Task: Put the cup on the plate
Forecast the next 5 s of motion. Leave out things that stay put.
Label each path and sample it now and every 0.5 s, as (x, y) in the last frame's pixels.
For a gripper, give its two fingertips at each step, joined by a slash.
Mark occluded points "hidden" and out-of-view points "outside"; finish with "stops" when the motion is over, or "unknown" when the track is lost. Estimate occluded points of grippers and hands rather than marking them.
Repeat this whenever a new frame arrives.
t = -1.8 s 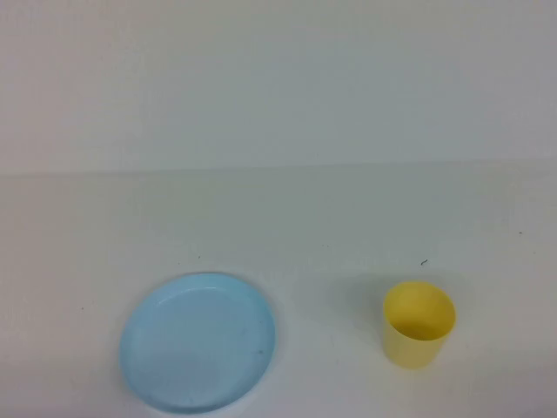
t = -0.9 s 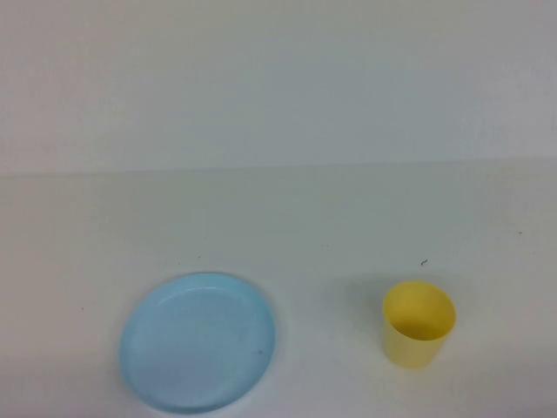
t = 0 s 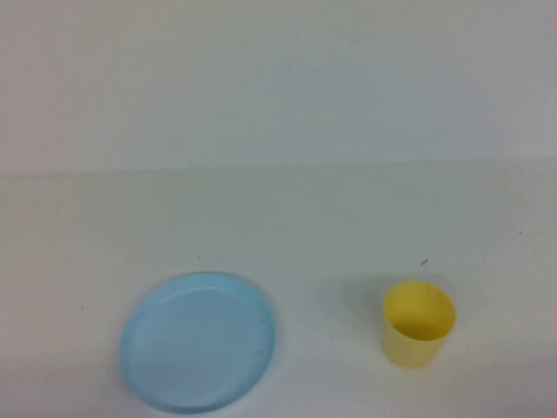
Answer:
light blue plate: (198, 342) (198, 342) (198, 342) (198, 342) (198, 342) (198, 342) (198, 342) (198, 342) (197, 343) (196, 348) (224, 347)
robot's left gripper: outside outside outside outside outside outside (62, 288)/(88, 294) (116, 286)/(147, 291) (111, 327)/(136, 330) (117, 350)/(136, 353) (152, 313)/(153, 314)

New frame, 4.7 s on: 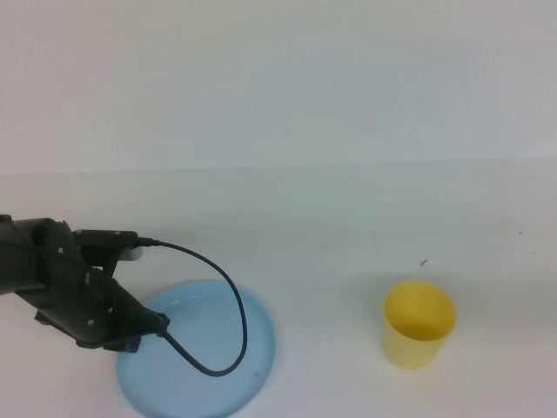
light blue plate: (196, 351) (243, 344) (290, 336) (298, 340) stops
yellow cup: (418, 324) (418, 324) (418, 324) (418, 324) (418, 324) (420, 324) (429, 322) (402, 257) (301, 290) (296, 313) (292, 311)
robot's left gripper: (127, 347)/(132, 347) (185, 273)/(185, 273) (227, 304)/(227, 304) (216, 281)/(240, 285) (131, 138)/(160, 150) (79, 281)/(80, 281) (71, 259)/(71, 259) (67, 268)/(67, 268) (43, 264)/(43, 264) (39, 262)/(39, 262) (38, 261)/(38, 261)
robot's right gripper: outside outside outside outside (507, 300)/(534, 286) (431, 294)/(455, 279) (434, 324)/(448, 314) (437, 242)/(439, 241) (314, 279)/(316, 277) (309, 306)/(312, 304) (295, 264)/(322, 244)

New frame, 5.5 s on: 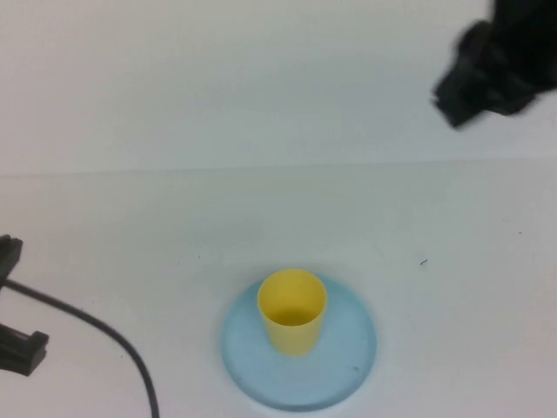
robot's left gripper: (18, 246)/(18, 246) outside outside outside outside outside outside outside outside stops
robot's right gripper: (448, 96)/(460, 86) outside outside outside outside outside outside outside stops

